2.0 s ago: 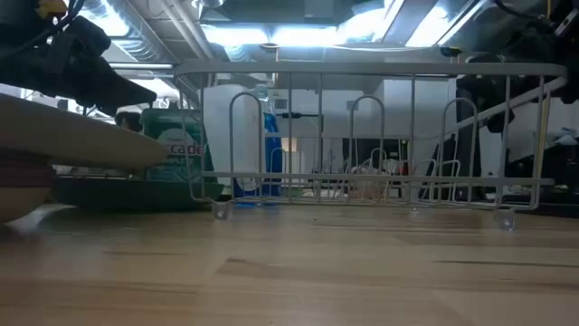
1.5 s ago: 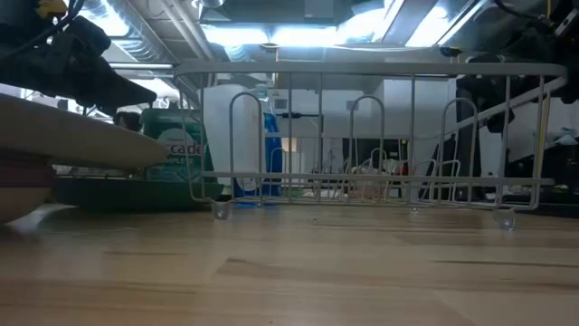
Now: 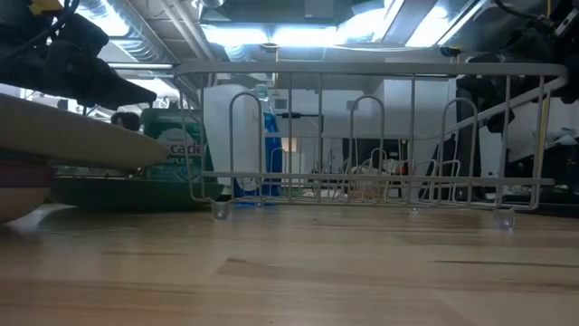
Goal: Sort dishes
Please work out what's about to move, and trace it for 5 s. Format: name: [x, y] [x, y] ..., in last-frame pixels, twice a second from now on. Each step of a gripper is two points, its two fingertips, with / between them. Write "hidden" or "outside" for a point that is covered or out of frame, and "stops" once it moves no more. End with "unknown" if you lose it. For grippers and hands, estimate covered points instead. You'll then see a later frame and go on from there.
robot's left gripper: [155, 102]/[155, 102] [159, 88]/[159, 88] [161, 56]/[161, 56] [159, 40]/[159, 39] outside [171, 44]/[169, 38] [169, 65]/[159, 48] [99, 117]/[89, 103] [63, 146]/[53, 134] [52, 161]/[42, 152] [34, 173]/[22, 166]
robot's right gripper: [473, 59]/[461, 79] [473, 59]/[461, 79] [469, 63]/[458, 81] [458, 76]/[451, 89] [451, 79]/[448, 90] [451, 68]/[448, 81] [451, 67]/[448, 80] [453, 64]/[448, 78] [453, 64]/[448, 79] [453, 66]/[448, 80] [452, 73]/[448, 87]

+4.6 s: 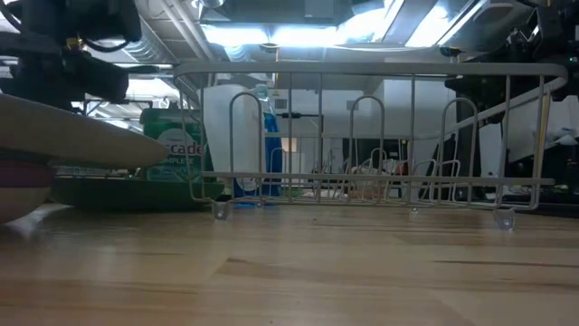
white plate: [50, 131] [52, 122] [51, 124] [57, 128] [59, 122] [49, 114] [46, 104] [54, 87] [63, 49] [126, 12] [244, 5]
robot's left gripper: [48, 165]/[37, 155] [33, 172]/[24, 167] [30, 167]/[29, 167] [69, 138]/[69, 138] [86, 110]/[86, 110] [79, 86]/[79, 86] [62, 85]/[62, 85] [84, 49]/[84, 49] [114, 35]/[114, 35] outside outside
robot's right gripper: [453, 67]/[448, 81] [452, 73]/[448, 87] [452, 73]/[448, 86] [454, 61]/[449, 76] [455, 52]/[449, 69] [455, 53]/[449, 69] [455, 53]/[449, 69] [455, 52]/[449, 69] [456, 37]/[449, 55] [443, 36]/[436, 55] [452, 1]/[442, 22]

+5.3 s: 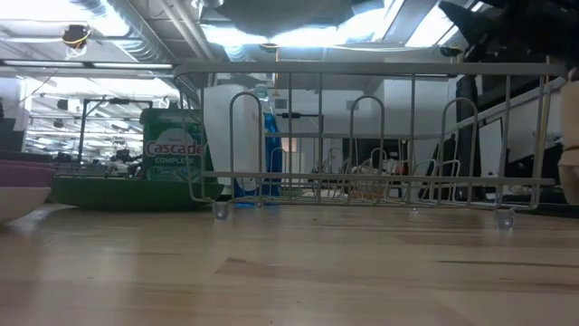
white plate: [284, 4] [374, 20] [398, 27] [429, 36] [440, 63] [441, 83] [437, 100] [431, 108] [453, 108] [470, 108] [476, 110]
robot's left gripper: outside outside outside outside [382, 3]/[382, 3] [384, 27]/[384, 27] [384, 34]/[383, 36] [386, 29]/[385, 36] [396, 10]/[395, 19] outside outside
robot's right gripper: outside outside outside outside outside outside outside outside/[438, 2] outside/[437, 5] outside outside

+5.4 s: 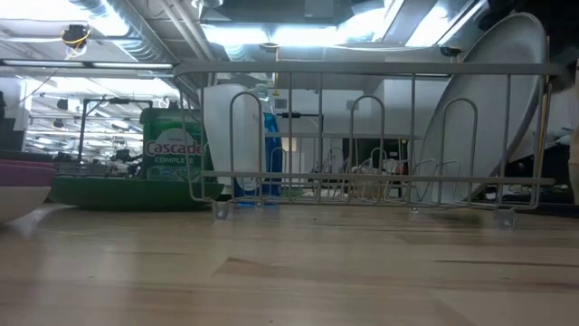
green plate: [136, 194] [136, 194] [136, 194] [136, 194] [135, 194] [122, 180] [96, 146] [75, 102] [88, 45] [114, 14] hidden
robot's left gripper: outside [133, 67]/[124, 56] [99, 144]/[88, 141] [90, 184]/[79, 185] [91, 200]/[81, 204] [87, 201]/[86, 201] [72, 134]/[72, 134] [62, 62]/[62, 62] outside outside outside

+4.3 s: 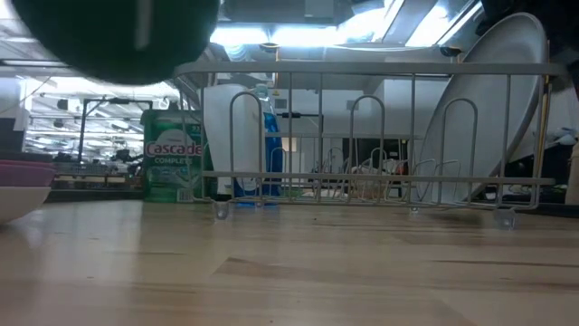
green plate: [114, 14] hidden hidden hidden [451, 7] [441, 47] [432, 87] [428, 94] [423, 102] [419, 110] [413, 114]
white wire dish rack: [369, 138] [369, 138] [369, 138] [369, 138] [369, 138] [369, 138] [369, 138] [362, 138] [356, 139] [349, 139] [349, 139]
robot's left gripper: outside outside outside outside outside outside outside [431, 50]/[434, 47] [426, 52]/[444, 36] [442, 33]/[466, 8] [429, 51]/[457, 32]

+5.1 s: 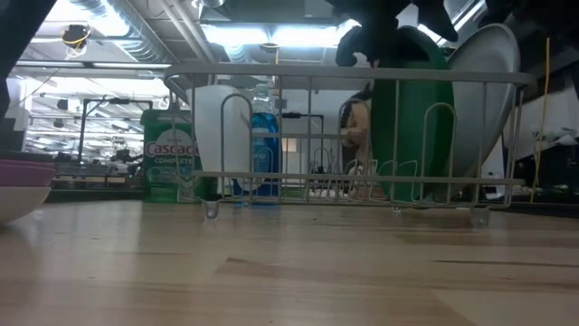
white plate: [470, 114] [473, 114] [480, 114] stops
green plate: [413, 114] [420, 118] [430, 121] [431, 121] [431, 121] [435, 120] [440, 115] [432, 117] [396, 138] [365, 171] [368, 168]
white wire dish rack: [349, 139] [356, 141] [365, 143] [365, 143] [365, 143] [366, 142] [374, 138] [378, 142] stops
robot's left gripper: [427, 53]/[455, 35] [438, 56]/[462, 42] [451, 54]/[474, 40] [451, 54]/[475, 40] [451, 53]/[475, 39] [455, 49]/[478, 37] [451, 42]/[474, 29] [443, 9]/outside outside outside [380, 29]/[394, 19]
robot's right gripper: outside outside outside outside [391, 4]/[389, 16] [405, 36]/[402, 44] [419, 39]/[415, 47] [408, 33]/[404, 41] [402, 29]/[399, 37] stops

